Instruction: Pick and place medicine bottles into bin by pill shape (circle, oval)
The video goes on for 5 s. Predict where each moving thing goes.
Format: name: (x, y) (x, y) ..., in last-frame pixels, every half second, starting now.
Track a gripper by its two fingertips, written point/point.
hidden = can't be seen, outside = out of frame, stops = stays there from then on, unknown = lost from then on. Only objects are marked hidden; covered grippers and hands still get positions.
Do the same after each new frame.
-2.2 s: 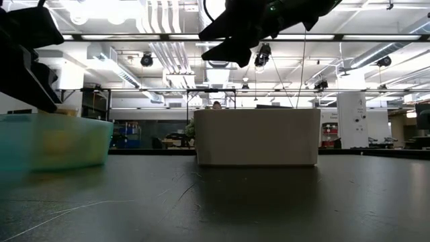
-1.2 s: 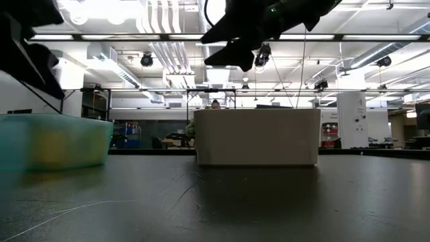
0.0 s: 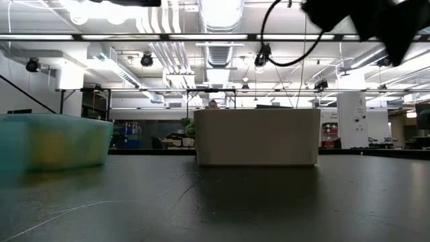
pink medicine bottle: hidden hidden hidden hidden hidden (429, 66) (421, 66) (407, 67) (393, 71) (391, 70) (389, 71)
left gripper: (161, 5)/(160, 1) (167, 3)/(166, 1) (167, 4)/(166, 1) (167, 5)/(165, 1) outside outside outside (171, 11)/(169, 7) stops
right gripper: (396, 66)/(365, 40) outside outside outside outside outside outside (394, 48)/(405, 52) (381, 53)/(392, 57) (379, 51)/(390, 56) (377, 53)/(388, 57)

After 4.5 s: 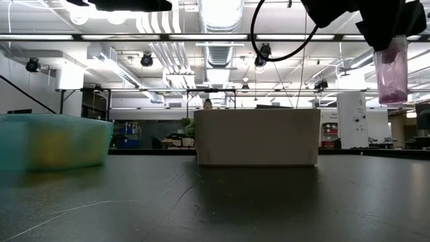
pink medicine bottle: (391, 70) (389, 71) (386, 73) (384, 74) (378, 69) (319, 62) (281, 78) hidden hidden (283, 78) (281, 95)
left gripper: (172, 8)/(171, 5) (172, 8)/(171, 5) (173, 8)/(172, 5) (173, 8)/(172, 5) (173, 8)/(172, 5) (173, 9)/(171, 6) (170, 19)/(173, 11) (174, 42)/(177, 34) (179, 55)/(180, 50) (180, 56)/(182, 52) (180, 52)/(180, 47)
right gripper: (379, 51)/(390, 56) (377, 53)/(388, 57) (375, 54)/(385, 59) (372, 55)/(383, 60) (366, 50)/(377, 56) (312, 44)/(322, 51) (277, 65)/(285, 70) (277, 98)/(283, 101) (280, 96)/(286, 99) (280, 67)/(286, 72) (278, 83)/(282, 86)

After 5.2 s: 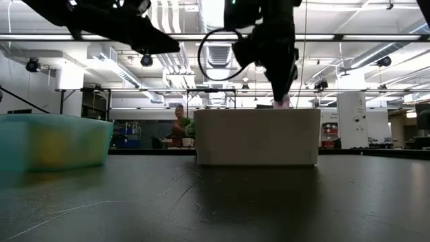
left gripper: (179, 50)/(179, 44) (178, 47)/(177, 41) (177, 47)/(177, 40) (179, 40)/(176, 29) (139, 43)/(167, 22) (75, 51)/(121, 35) outside outside outside outside (146, 97)/(150, 89)
right gripper: (278, 101)/(282, 104) (279, 121)/(283, 121) (277, 103)/(282, 99) (275, 73)/(280, 66) (237, 47)/(242, 39) (208, 34)/(212, 26) (205, 36)/(208, 30) (206, 41)/(209, 33) (205, 40)/(208, 32) (209, 46)/(213, 39) (233, 59)/(240, 56)

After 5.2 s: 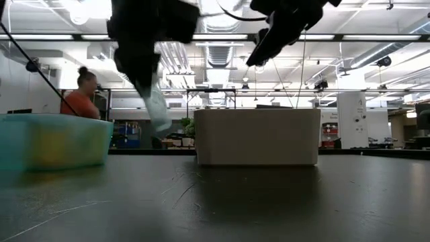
teal medicine bottle: (155, 104) (152, 125) (153, 138) (155, 142) (157, 146) stops
left gripper: (146, 97)/(150, 89) (144, 113)/(150, 108) (144, 125)/(150, 119) (158, 88)/(161, 69) (171, 52)/(172, 20) (127, 21)/(155, 6) (101, 24)/(124, 4) (95, 13)/(105, 2) (94, 8)/(101, 1) stops
right gripper: (247, 65)/(257, 65) (257, 56)/(262, 56) (258, 58)/(263, 59) (248, 58)/(254, 59) (238, 58)/(245, 59) (199, 56)/(205, 52) (174, 52)/(174, 39) (166, 83)/(161, 68) (158, 119)/(152, 111) (151, 124)/(156, 121) (153, 133)/(158, 130)

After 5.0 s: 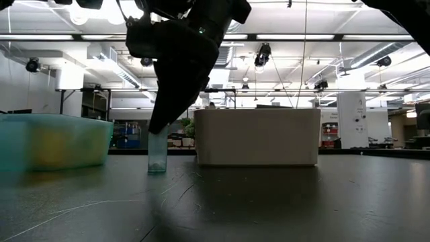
teal medicine bottle: (157, 146) (171, 100) (204, 57) (234, 75) (255, 110) hidden hidden hidden hidden hidden hidden
left gripper: (94, 9)/(101, 1) (94, 9)/(102, 1) (94, 9)/(102, 1) (95, 9)/(102, 0) (96, 7)/(102, 0) (101, 8)/(114, 0) (106, 15)/(141, 3) (128, 22)/(153, 9) (154, 28)/(159, 14) (176, 41)/(176, 26) (187, 32)/(187, 14)
right gripper: (153, 133)/(158, 130) (168, 87)/(173, 86) (201, 45)/(206, 46) (231, 64)/(236, 64) (252, 101)/(255, 99) (246, 110)/(248, 106) (247, 118)/(246, 111) (243, 112)/(241, 106) (236, 103)/(235, 98) (247, 86)/(244, 83) (306, 54)/(300, 48)

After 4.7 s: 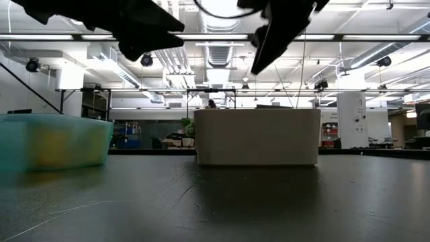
clear white-capped medicine bottle: hidden hidden hidden hidden hidden hidden (327, 19) (284, 33) (232, 61) (214, 95) (206, 117)
left gripper: (183, 43)/(184, 28) (189, 24)/(189, 5) (189, 24)/(188, 5) (189, 24)/(188, 5) (189, 24)/(188, 5) (188, 21)/(188, 8) (187, 17)/(187, 10) (186, 13)/(187, 9) (186, 10)/(187, 6) outside outside
right gripper: (255, 75)/(252, 71) (339, 40)/(332, 32) outside outside outside outside (348, 23)/(334, 3) (301, 31)/(287, 13) (246, 53)/(231, 38) (230, 86)/(213, 69) (219, 110)/(205, 92)

